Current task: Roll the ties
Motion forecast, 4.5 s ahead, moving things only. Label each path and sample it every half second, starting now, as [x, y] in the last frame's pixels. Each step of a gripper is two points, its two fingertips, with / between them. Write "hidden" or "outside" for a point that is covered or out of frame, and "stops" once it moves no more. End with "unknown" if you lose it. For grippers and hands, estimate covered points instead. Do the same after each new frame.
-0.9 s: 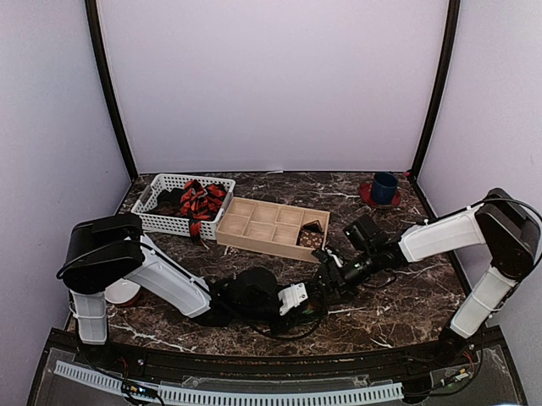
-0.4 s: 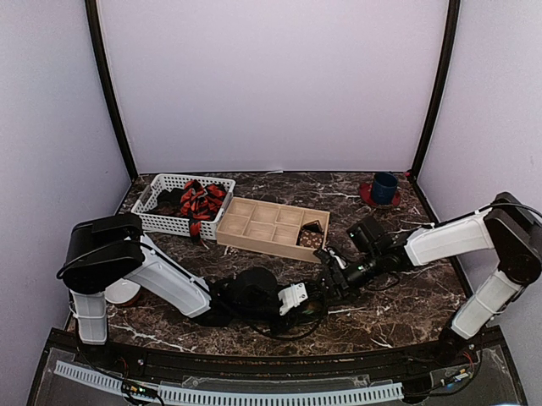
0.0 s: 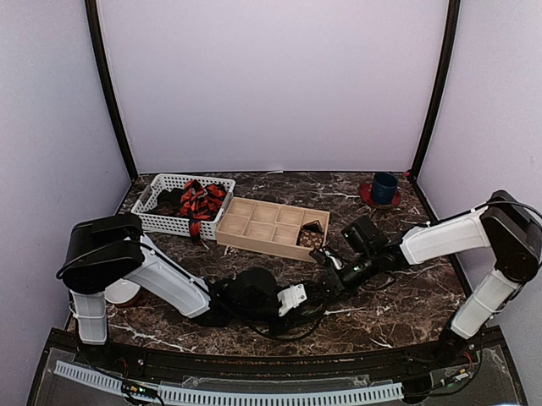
dark patterned rolled tie: [312, 302] [307, 301] [307, 246] [314, 224] [315, 214] stops
left gripper: [318, 290]/[314, 318] [307, 288]/[302, 329] [282, 265]/[285, 307] [263, 270]/[272, 292] [249, 273]/[261, 282] [248, 274]/[259, 282] [247, 275]/[258, 282] [248, 263]/[250, 275] [244, 187]/[240, 196] [221, 231]/[214, 244]
right gripper: [311, 291]/[320, 302] [307, 293]/[316, 302] [303, 238]/[313, 247] [308, 222]/[318, 228] [307, 216]/[319, 220] [305, 221]/[318, 225] [305, 222]/[319, 225] [306, 185]/[321, 193] [381, 123]/[384, 150] [360, 212]/[358, 224]

